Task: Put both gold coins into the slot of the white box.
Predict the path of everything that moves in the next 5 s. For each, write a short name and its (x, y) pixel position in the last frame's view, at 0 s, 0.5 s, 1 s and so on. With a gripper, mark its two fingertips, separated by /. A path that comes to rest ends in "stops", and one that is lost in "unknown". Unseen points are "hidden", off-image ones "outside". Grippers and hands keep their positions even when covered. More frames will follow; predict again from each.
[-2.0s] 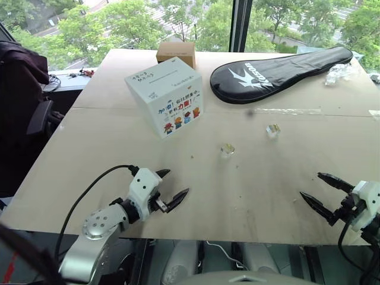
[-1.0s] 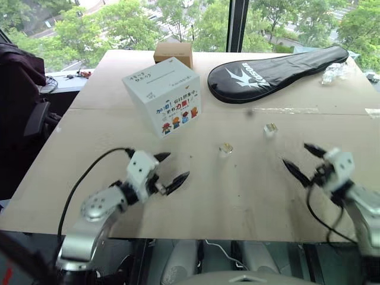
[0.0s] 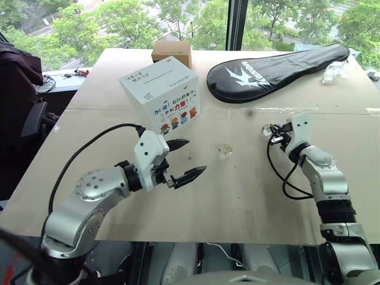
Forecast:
gold coin: (273, 127) (243, 109) (218, 93) (216, 93) (215, 93) (198, 90) (156, 82) (147, 80) (149, 70) (153, 73) hidden
left gripper: (190, 141)/(207, 166) (195, 109)/(205, 120) (203, 85)/(206, 84) (205, 90)/(208, 89) (208, 94)/(210, 94) (192, 92)/(194, 93) (151, 82)/(154, 84) (143, 79)/(145, 81) (145, 68)/(148, 71) (147, 67)/(154, 74) (151, 86)/(163, 102)
right gripper: (271, 127)/(274, 126) (241, 108)/(243, 106) (216, 91)/(217, 89) (213, 91)/(215, 90) (211, 92)/(213, 90) (215, 96)/(219, 90) (232, 109)/(243, 91) (235, 116)/(248, 93) (231, 112)/(245, 90) (231, 111)/(246, 89) (226, 126)/(241, 107)

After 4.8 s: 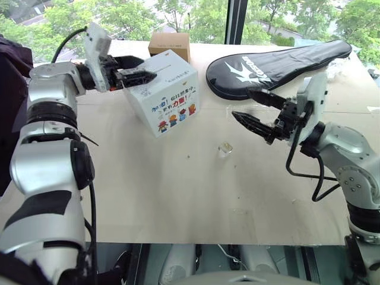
gold coin: (226, 147) (222, 145) (224, 143) (223, 132) (226, 125) (227, 126) (227, 127) (207, 113) (200, 106) (197, 107) (172, 54)
clear plastic coin stand: (225, 150) (221, 148) (222, 147) (219, 137) (223, 131) (224, 135) (225, 140) stops
left gripper: (144, 61)/(157, 75) (161, 123)/(170, 144) (164, 137)/(180, 157) (171, 125)/(184, 136) (177, 116)/(188, 119) (180, 120)/(191, 125) (183, 124)/(195, 131) (185, 102)/(193, 108) (192, 93)/(195, 95) (194, 98)/(196, 99) (173, 45)/(175, 47)
right gripper: (232, 112)/(246, 90) (218, 147)/(232, 133) (222, 142)/(224, 140) (221, 131)/(223, 129) (224, 124)/(226, 122) (224, 125)/(226, 122) (224, 125)/(226, 123) (207, 110)/(210, 107) (200, 102)/(202, 100) (199, 99)/(202, 97) (215, 113)/(224, 100)

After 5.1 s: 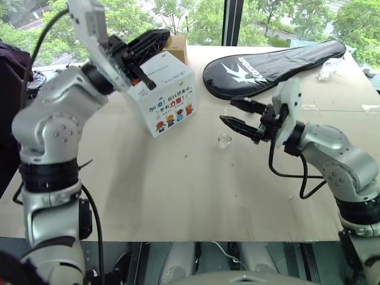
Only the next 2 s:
gold coin: (166, 41) (161, 75) hidden hidden hidden
left gripper: (167, 31)/(170, 33) (163, 68)/(165, 71) (157, 57)/(163, 62) (152, 45)/(161, 53) (156, 88)/(167, 102)
right gripper: (220, 116)/(230, 101) (215, 115)/(226, 98) (218, 113)/(230, 97) (221, 112)/(233, 96) (249, 140)/(261, 126)

